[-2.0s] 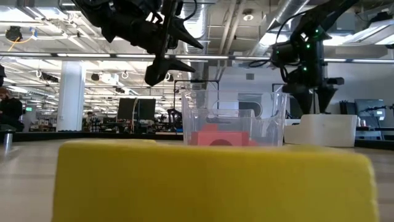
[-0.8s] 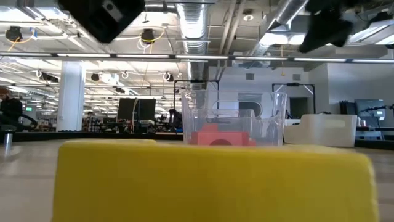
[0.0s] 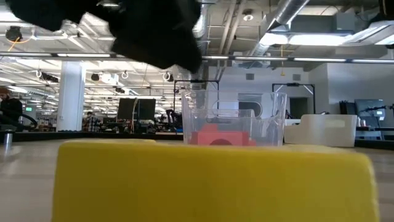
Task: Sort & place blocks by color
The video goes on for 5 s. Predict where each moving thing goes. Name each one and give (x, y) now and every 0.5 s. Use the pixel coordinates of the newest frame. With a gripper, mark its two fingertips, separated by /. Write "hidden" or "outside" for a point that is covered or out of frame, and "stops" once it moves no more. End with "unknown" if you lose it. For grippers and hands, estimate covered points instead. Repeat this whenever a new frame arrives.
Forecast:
yellow block: (214, 186) (214, 186) (214, 186) (203, 183) (192, 180) (197, 119) (217, 20) (206, 70) (208, 105) hidden hidden
robot's left gripper: (189, 72)/(11, 0) (257, 101)/(135, 29) (201, 161)/(7, 198) outside outside (191, 151)/(161, 162) (218, 12)/(216, 9) (201, 77)/(205, 74) (211, 108)/(215, 104) (220, 104)/(226, 99) (207, 88)/(212, 82)
robot's right gripper: outside outside outside outside outside outside (313, 13)/(315, 60) (274, 10)/(277, 32) (265, 45)/(276, 58) (267, 53)/(279, 64) (268, 52)/(280, 64)

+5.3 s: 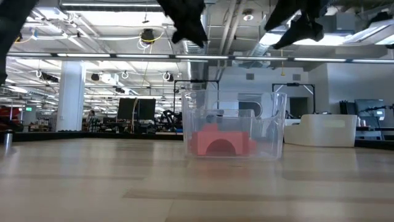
robot's left gripper: (203, 50)/(206, 46) (170, 8)/(171, 4) outside (109, 5)/(109, 5) (115, 27)/(115, 27) (120, 35)/(120, 35) (119, 52)/(119, 52) (118, 51)/(118, 51) (112, 41)/(112, 41) (111, 57)/(111, 57) (109, 67)/(109, 67)
robot's right gripper: (266, 33)/(276, 51) outside outside (287, 25)/(286, 26) (290, 45)/(290, 45) (288, 66)/(288, 67) (290, 82)/(290, 82) (293, 79)/(293, 79) (306, 68)/(306, 68) (313, 68)/(313, 68) (314, 68)/(313, 68)

